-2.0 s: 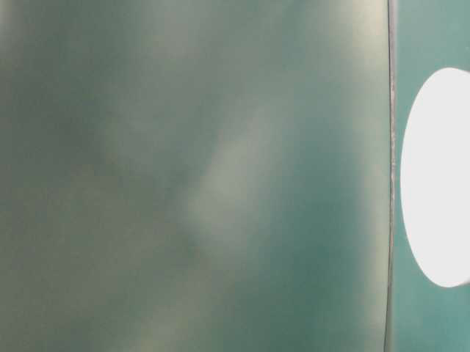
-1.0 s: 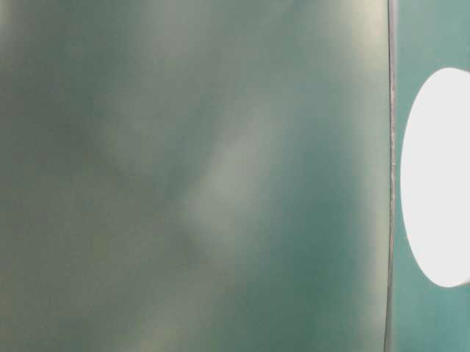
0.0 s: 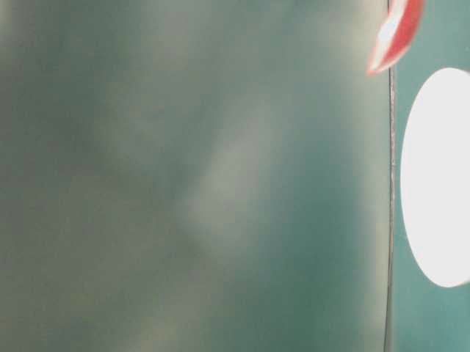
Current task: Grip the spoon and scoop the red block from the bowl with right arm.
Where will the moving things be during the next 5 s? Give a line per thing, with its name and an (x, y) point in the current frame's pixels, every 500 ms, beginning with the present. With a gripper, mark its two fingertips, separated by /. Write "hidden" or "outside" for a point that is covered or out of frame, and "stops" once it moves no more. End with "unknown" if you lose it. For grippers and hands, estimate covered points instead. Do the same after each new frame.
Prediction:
red plastic spoon: (398, 29) (326, 71) (285, 108) (311, 153) (353, 148) (394, 108) (423, 93) (435, 95) (437, 114) (436, 148) (434, 176)
black robot gripper: outside (307, 2)/(316, 0) (265, 54)/(275, 49) (282, 106)/(290, 100) (318, 113)/(324, 107) (357, 82)/(358, 78) (390, 76)/(391, 76) (410, 83)/(410, 87) (416, 105)/(416, 108) (412, 135)/(411, 139) (403, 157)/(402, 161)

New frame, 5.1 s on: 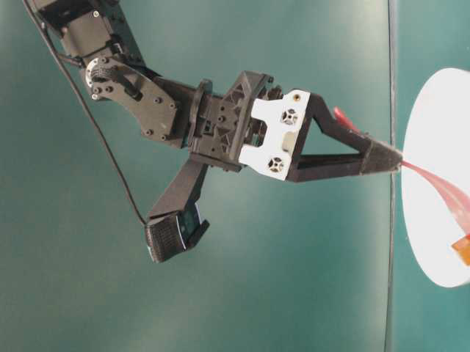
red plastic spoon: (433, 182) (435, 167) (436, 153) (428, 138) (421, 124) (415, 111) (429, 113) (437, 141) (422, 193) (399, 205) (390, 194)
small red-orange block: (464, 249) (465, 236) (466, 222) hidden hidden hidden hidden hidden (450, 256) (422, 262) (406, 251)
black robot gripper: (401, 161)/(400, 166) (404, 148)/(403, 152) (407, 135)/(405, 138) (394, 118)/(393, 122) (380, 101)/(380, 105) (371, 88)/(371, 91) (399, 97)/(399, 101) (414, 127)/(414, 131) (390, 170)/(389, 174) (365, 176)/(364, 180) (358, 162)/(356, 165)

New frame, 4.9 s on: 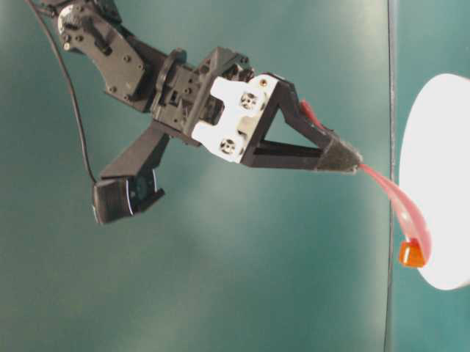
red plastic spoon: (394, 196) (371, 187) (364, 167) (348, 156) (313, 159) (278, 163) (257, 163) (252, 162) stops
small red-orange block: (412, 254) (377, 236) (365, 212) (347, 198) (311, 202) (275, 206) (253, 207) (248, 205) stops
black robot gripper: (360, 164)/(358, 168) (347, 151)/(346, 154) (343, 128)/(345, 128) (328, 114)/(332, 112) (293, 118)/(298, 115) (257, 123)/(264, 118) (236, 122)/(244, 117) (232, 120)/(240, 116) stops

